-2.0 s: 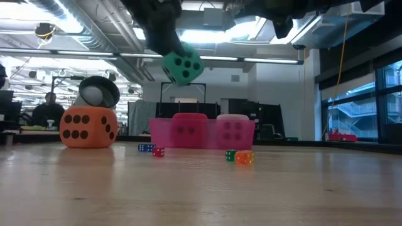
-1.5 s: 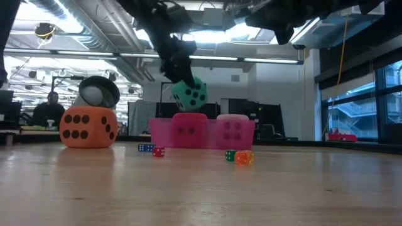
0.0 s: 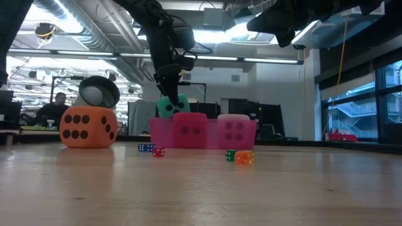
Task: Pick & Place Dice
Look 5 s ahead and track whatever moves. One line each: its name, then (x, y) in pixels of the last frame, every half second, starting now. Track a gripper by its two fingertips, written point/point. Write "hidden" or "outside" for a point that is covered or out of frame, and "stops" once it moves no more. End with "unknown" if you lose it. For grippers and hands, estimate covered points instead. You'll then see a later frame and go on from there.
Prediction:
large green foam die: (173, 109) (177, 102) (177, 106) (175, 119) (174, 129) stops
robot's left gripper: (168, 103)/(172, 104) (166, 102)/(169, 101) (176, 87)/(180, 83) (173, 88)/(179, 83) (130, 80)/(133, 73) (133, 54)/(134, 45) (104, 82)/(101, 79) (106, 92)/(94, 94) (101, 103)/(91, 103) (101, 104)/(86, 103) (94, 113)/(79, 112)

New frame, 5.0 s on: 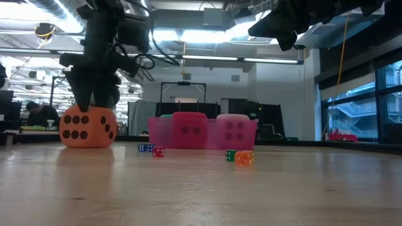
large orange foam die: (88, 126) (88, 126) (88, 126) (100, 116) (144, 85) (176, 82) (189, 96) (203, 110) (207, 118) (207, 123) (206, 127)
robot's left gripper: (94, 113)/(79, 112) (95, 115)/(81, 115) (94, 115)/(83, 115) (106, 103)/(98, 102) (144, 65)/(142, 63) (180, 75)/(179, 74) (198, 89)/(199, 87) (201, 101)/(204, 101) (196, 119)/(200, 118) (197, 119)/(202, 118) (193, 119)/(198, 118)
robot's right gripper: (249, 33)/(249, 33) (249, 33)/(249, 33) (249, 33)/(249, 33) (249, 33)/(249, 33) (249, 33)/(249, 33) (250, 34)/(249, 34) (252, 45)/(252, 46) (250, 42)/(250, 43) stops

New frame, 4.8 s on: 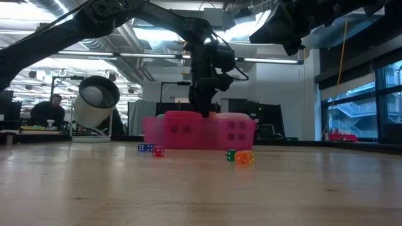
robot's left gripper: (194, 119)/(199, 118) (195, 112)/(199, 111) (194, 84)/(200, 83) (198, 48)/(204, 38) (190, 32)/(193, 19) (171, 27)/(172, 6) (166, 37)/(164, 18) (174, 43)/(174, 25) (173, 45)/(173, 27) (174, 42)/(172, 23) (181, 16)/outside
robot's right gripper: (250, 40)/(250, 41) (251, 42)/(251, 43) (250, 42)/(251, 43) (245, 25)/(245, 26) (242, 27)/(242, 27) (242, 27)/(242, 27) (240, 19)/(240, 20) (240, 16)/(240, 17) (239, 14)/(240, 15) (239, 15)/(240, 16) (239, 11)/(239, 12)

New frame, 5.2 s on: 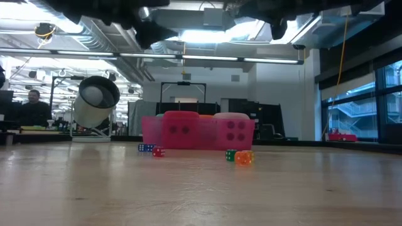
robot's left gripper: (176, 36)/(168, 8) (160, 67)/(154, 50) (145, 81)/(140, 71) (138, 113)/(131, 110) (142, 114)/(133, 117) (143, 135)/(134, 140) (149, 140)/(142, 145) (147, 143)/(141, 145) (142, 145)/(135, 148) stops
robot's right gripper: (239, 10)/(239, 11) (236, 39)/(236, 40) (238, 42)/(237, 43) (240, 60)/(239, 61) (241, 48)/(234, 65) (240, 51)/(233, 66) stops

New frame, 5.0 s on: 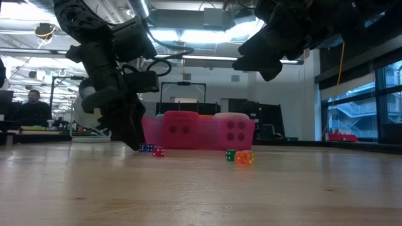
small blue die: (142, 148) (142, 148) (142, 148) (143, 148) (144, 145) (145, 135) (155, 106) (157, 65) (156, 44) (165, 39) (181, 27)
robot's left gripper: (142, 145)/(137, 148) (141, 145)/(138, 147) (141, 146)/(139, 147) (140, 146)/(140, 146) (140, 146)/(139, 146) (137, 139)/(136, 140) (155, 114)/(155, 114) (155, 56)/(155, 55) (153, 44)/(152, 44) (162, 38)/(162, 39) (181, 22)/(180, 23)
robot's right gripper: (240, 52)/(234, 67) (240, 52)/(234, 67) (241, 52)/(234, 67) (241, 52)/(234, 67) (241, 52)/(235, 68) (241, 52)/(235, 68) (240, 53)/(234, 68) (227, 36)/(224, 52) (211, 30)/(212, 50) (198, 21)/(195, 43) (190, 11)/(187, 33)

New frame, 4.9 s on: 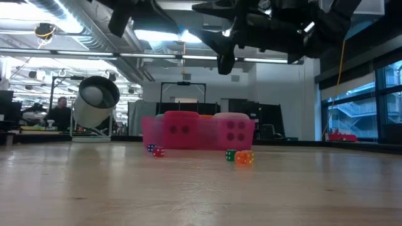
small blue die: (180, 30) (187, 19) (187, 22) (188, 23) (188, 21) (185, 24) (182, 21) (185, 21) (189, 24) (191, 24) (193, 28)
robot's left gripper: (177, 27)/(177, 29) (183, 18)/(183, 19) (183, 22)/(183, 23) (184, 23)/(184, 24) (185, 23)/(185, 24) (183, 26)/(183, 27) (183, 26)/(183, 27) (184, 27)/(184, 28) (186, 28)/(186, 29) (189, 26)/(189, 26) (191, 32)/(191, 33)
robot's right gripper: (193, 9)/(189, 30) (188, 15)/(185, 36) (188, 7)/(185, 29) (188, 7)/(185, 29) (187, 14)/(186, 25) (187, 19)/(186, 24) (186, 21)/(186, 21) (187, 15)/(186, 22) (187, 8)/(185, 30) (186, 16)/(185, 34) (186, 21)/(186, 30)

